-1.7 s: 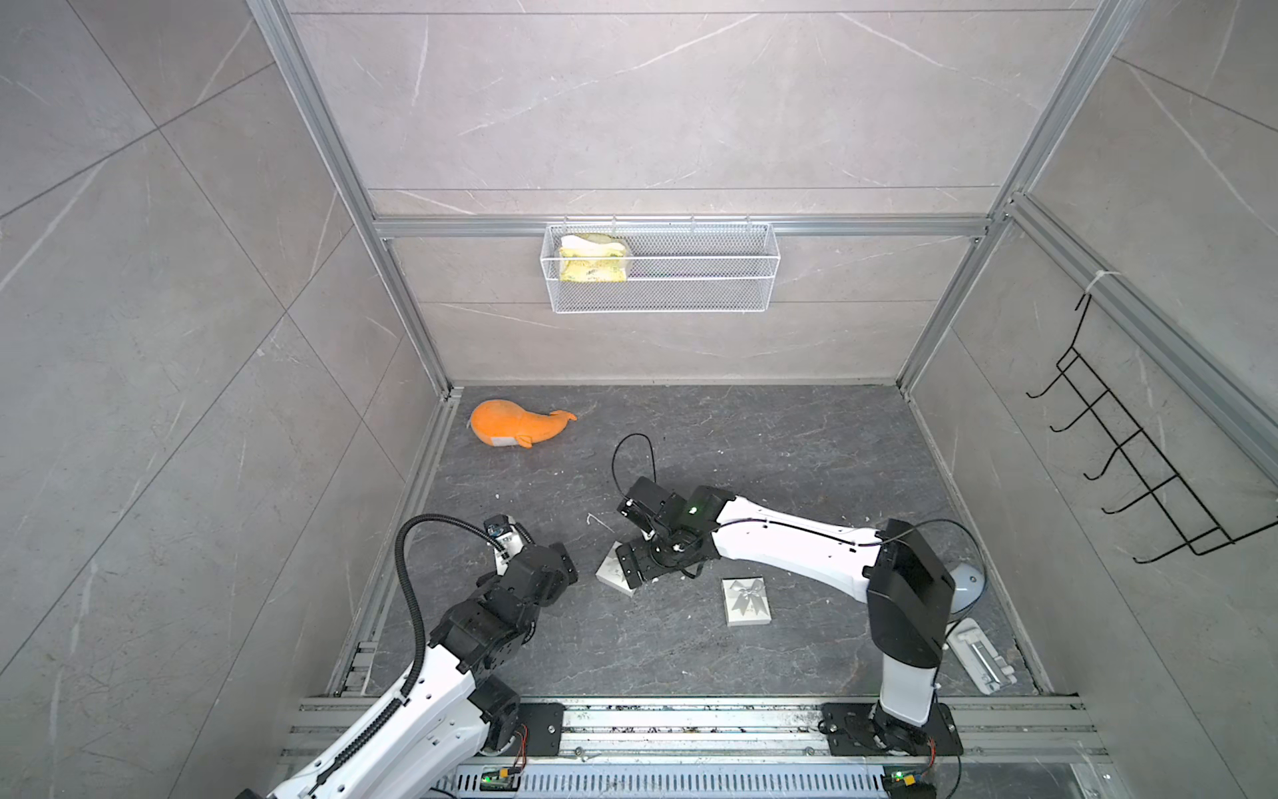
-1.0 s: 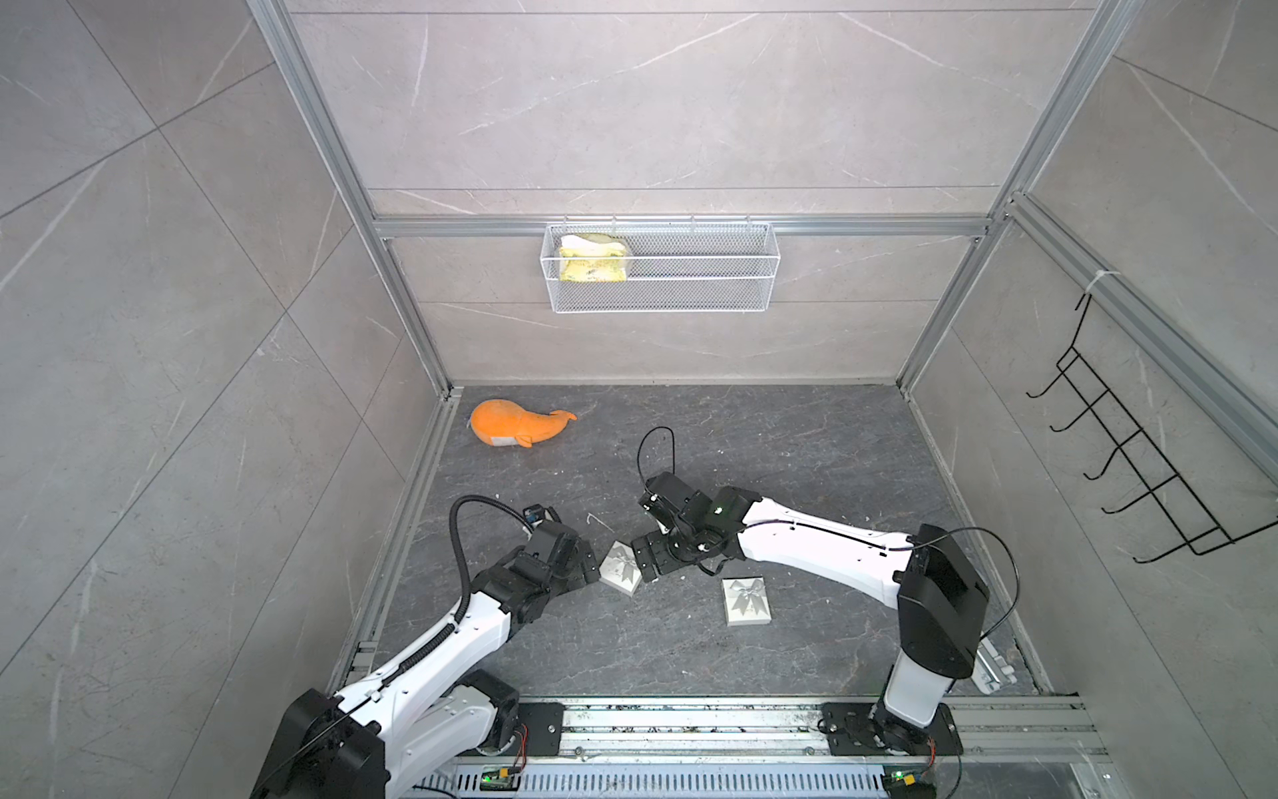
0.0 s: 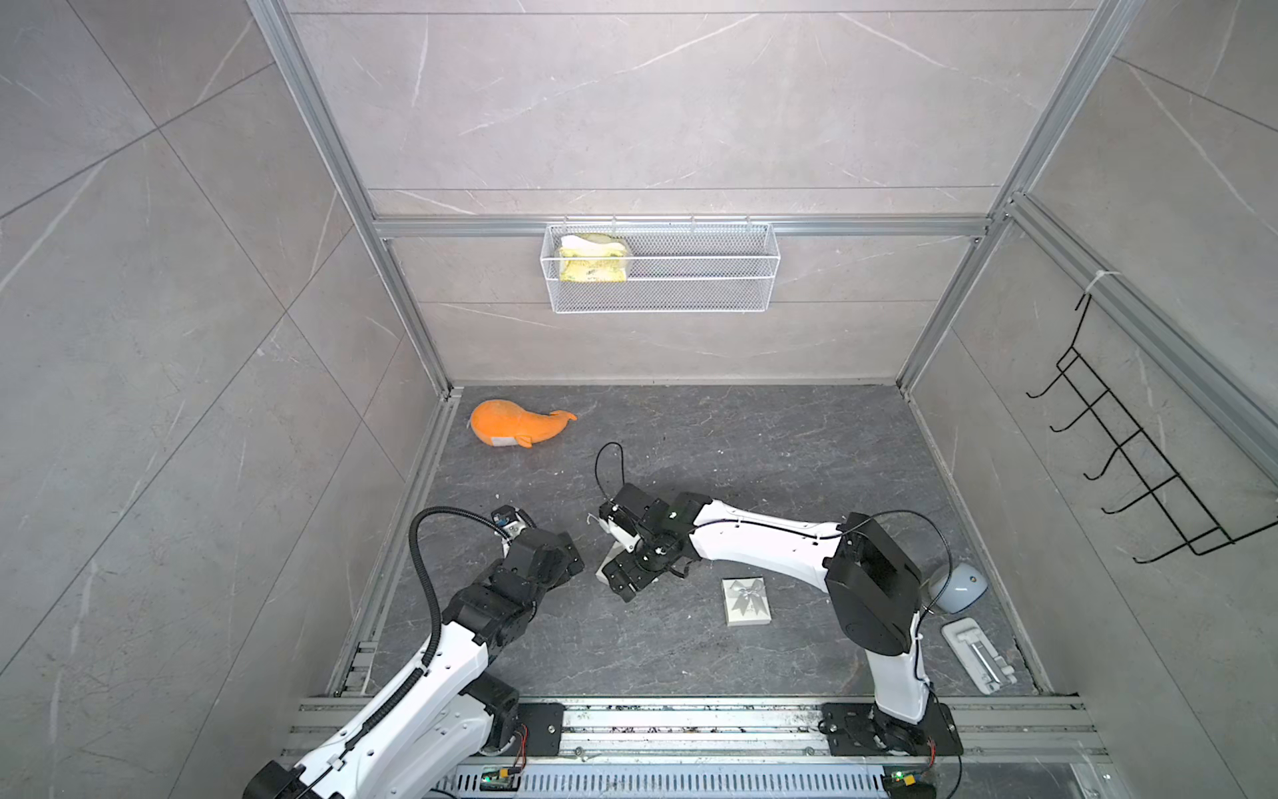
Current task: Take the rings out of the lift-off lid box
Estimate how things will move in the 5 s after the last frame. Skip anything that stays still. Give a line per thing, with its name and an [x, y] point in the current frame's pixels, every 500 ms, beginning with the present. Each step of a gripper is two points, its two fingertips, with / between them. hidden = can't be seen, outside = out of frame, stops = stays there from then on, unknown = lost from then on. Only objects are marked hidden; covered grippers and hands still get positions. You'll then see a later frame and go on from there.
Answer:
silver box lid with bow: [621, 569] [624, 572] [627, 573] [630, 572] [626, 562] [617, 547] [647, 521] [658, 535] [665, 546] [663, 553] [656, 558]
ring box base with grey insert: [621, 573] [624, 575] [627, 575] [630, 574] [626, 564] [617, 549] [647, 525] [658, 539] [665, 550] [663, 557] [656, 563]
robot's left gripper: [521, 566]/[569, 542] [514, 570]/[562, 545] [512, 571]/[560, 546] [511, 570]/[559, 546] [511, 571]/[559, 547] [540, 576]/[581, 554] [581, 570]/[623, 570] [615, 577]/[660, 611] [619, 554]/[669, 589] stops
robot's right gripper: [614, 589]/[649, 558] [613, 591]/[644, 556] [610, 582]/[637, 549] [614, 582]/[639, 550] [616, 581]/[640, 552] [612, 557]/[639, 530] [638, 528]/[670, 509] [646, 542]/[677, 524] [656, 557]/[687, 539] [650, 565]/[680, 545] [647, 569]/[677, 547]

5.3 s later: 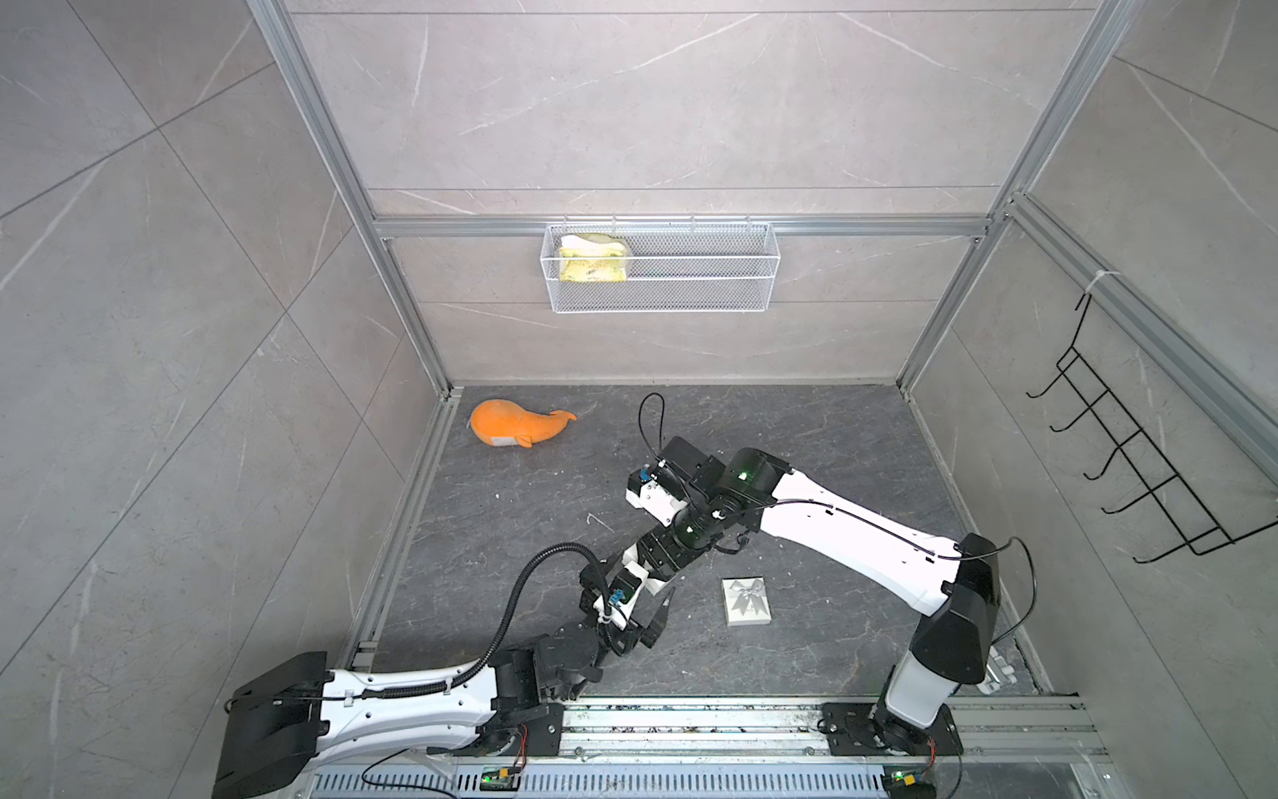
silver box lid with bow: [651, 559] [649, 559] [649, 559] [649, 559] [650, 557] [651, 555] [647, 535] [667, 521] [693, 537] [740, 522] [772, 519]
robot's left gripper: [624, 551]/[672, 588] [624, 551]/[672, 587] [629, 553]/[669, 583] [630, 554]/[666, 582] [631, 553]/[667, 580] [636, 552]/[671, 578] [637, 560]/[670, 587] [628, 570]/[662, 592] [618, 587]/[653, 599] [624, 587]/[665, 597] [627, 582]/[677, 593]
robot's right gripper: [643, 573]/[672, 550] [642, 574]/[671, 551] [641, 575]/[670, 552] [641, 576]/[669, 552] [642, 574]/[670, 549] [645, 570]/[674, 545] [639, 554]/[669, 530] [656, 537]/[689, 518] [680, 545]/[713, 532] [726, 525]/[761, 521] [756, 521]/[791, 522]

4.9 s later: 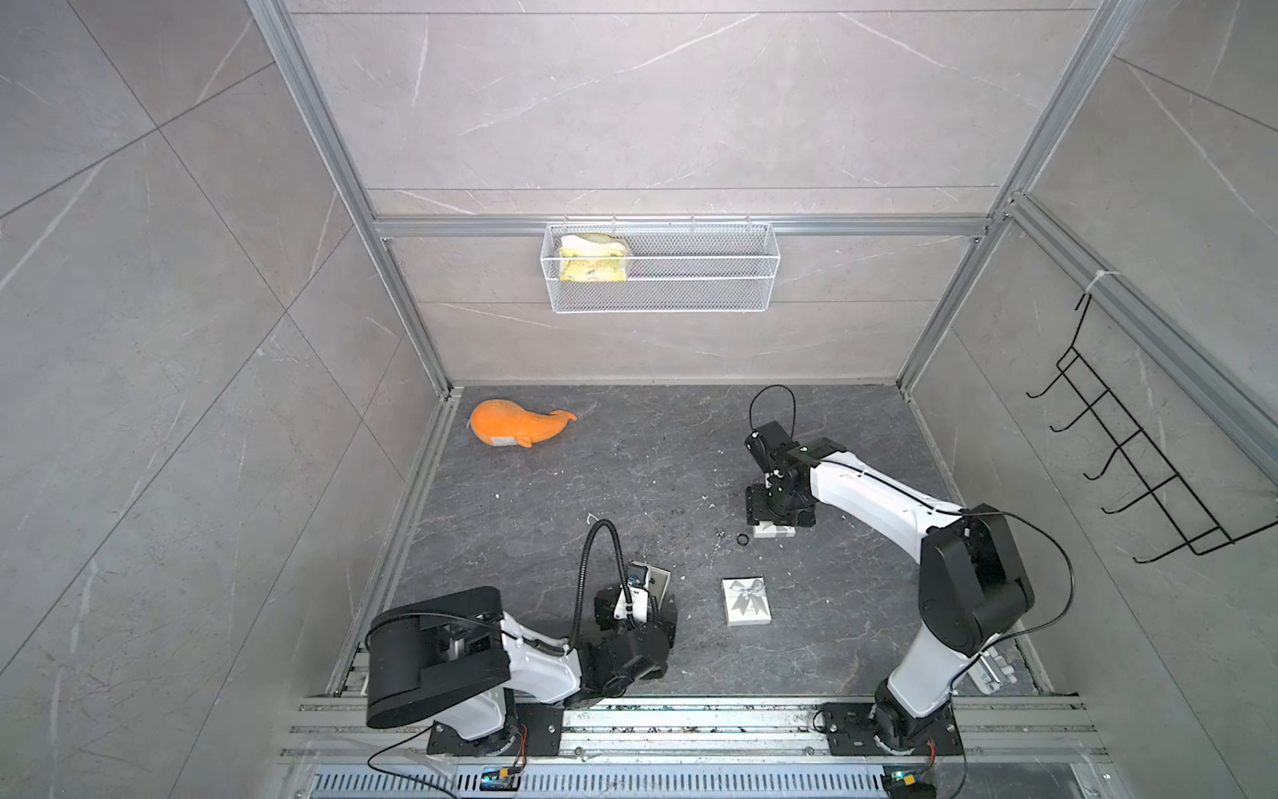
robot's left gripper: [624, 586]/[673, 598] [620, 574]/[672, 585] [572, 561]/[624, 559] [563, 591]/[615, 585] [563, 595]/[613, 586] [564, 596]/[614, 587] [571, 599]/[620, 589] [576, 601]/[624, 592] [579, 598]/[627, 587] [585, 593]/[631, 582] [592, 591]/[631, 581]
robot's right gripper: [753, 519]/[789, 520] [756, 528]/[793, 530] [724, 529]/[759, 523] [665, 578]/[685, 563] [644, 589]/[660, 572] [643, 585]/[656, 570] [644, 587]/[655, 574] [646, 584]/[651, 579] stops

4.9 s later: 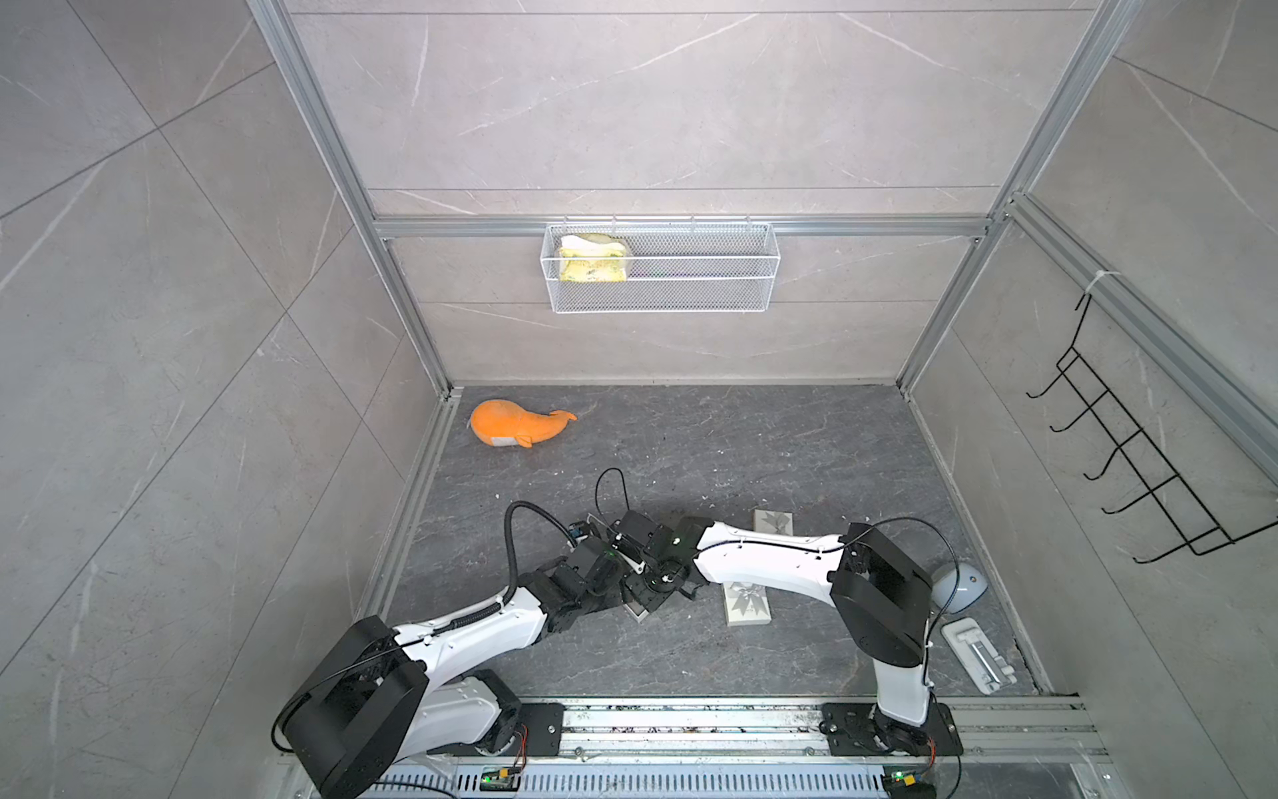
robot's right gripper: [645, 589]/[647, 586] [646, 580]/[649, 578] [646, 584]/[648, 582] [647, 582]/[649, 580] [647, 580]/[650, 579] [649, 577]/[651, 575] [656, 568]/[658, 567] [674, 561]/[685, 557] [660, 572]/[672, 567] [639, 594]/[652, 587] [633, 593]/[649, 583]

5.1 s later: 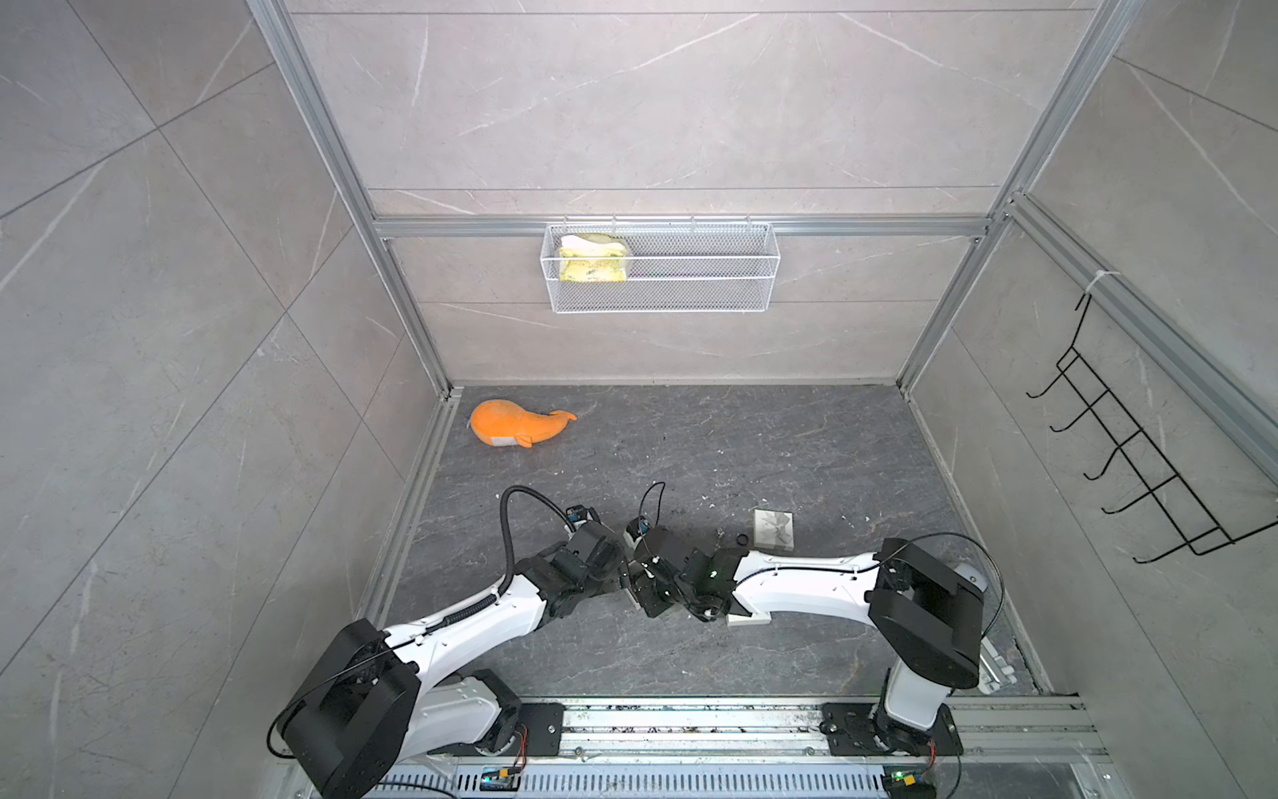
robot's left gripper: [585, 574]/[625, 564] [580, 575]/[620, 565] [576, 577]/[617, 565] [583, 580]/[623, 569] [579, 578]/[619, 566] [569, 587]/[609, 575] [565, 588]/[605, 576] [560, 585]/[601, 573] [561, 588]/[601, 577] [560, 592]/[601, 580] [573, 588]/[612, 575]

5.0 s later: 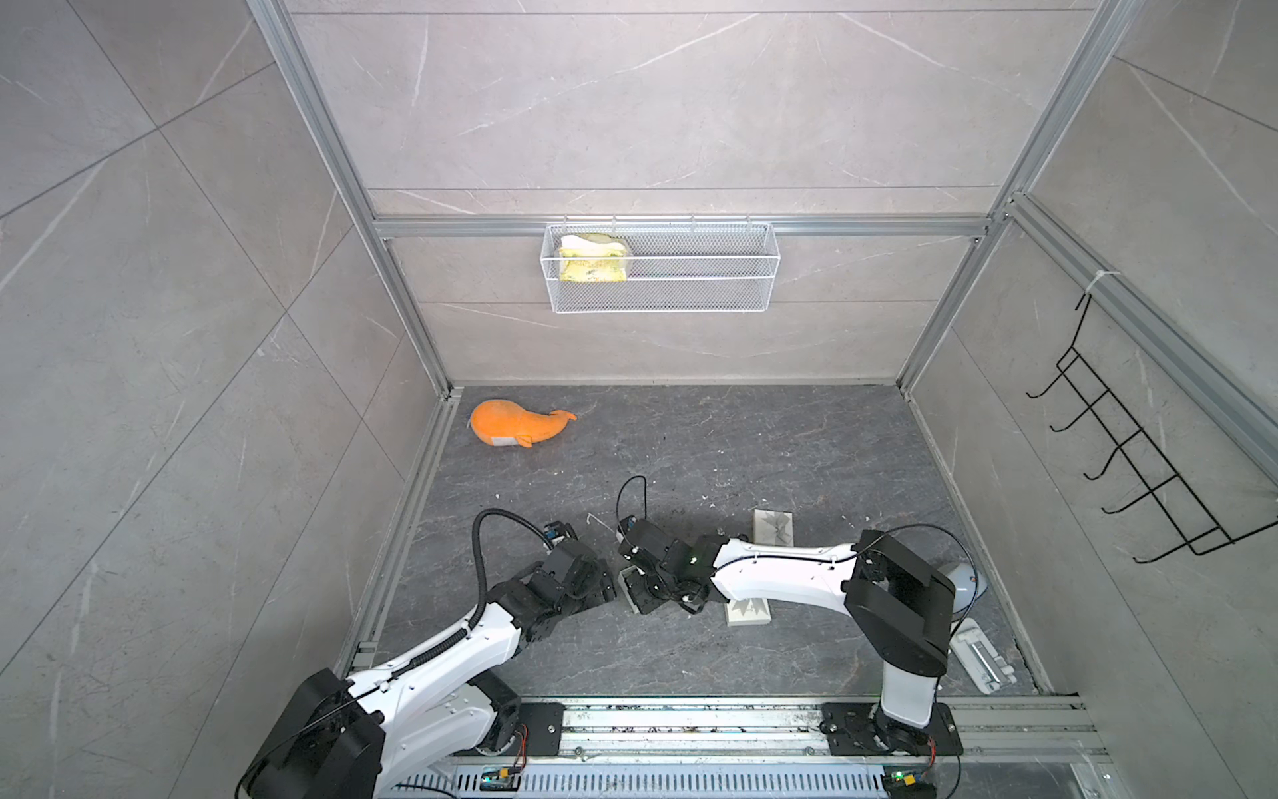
robot's left gripper: [571, 589]/[611, 576] [586, 589]/[625, 575] [595, 590]/[632, 577] [605, 577]/[641, 565] [608, 575]/[640, 565] [607, 576]/[639, 568] [607, 576]/[639, 568] [607, 578]/[639, 570] [608, 585]/[640, 577] [611, 582]/[643, 575] [624, 574]/[649, 568]

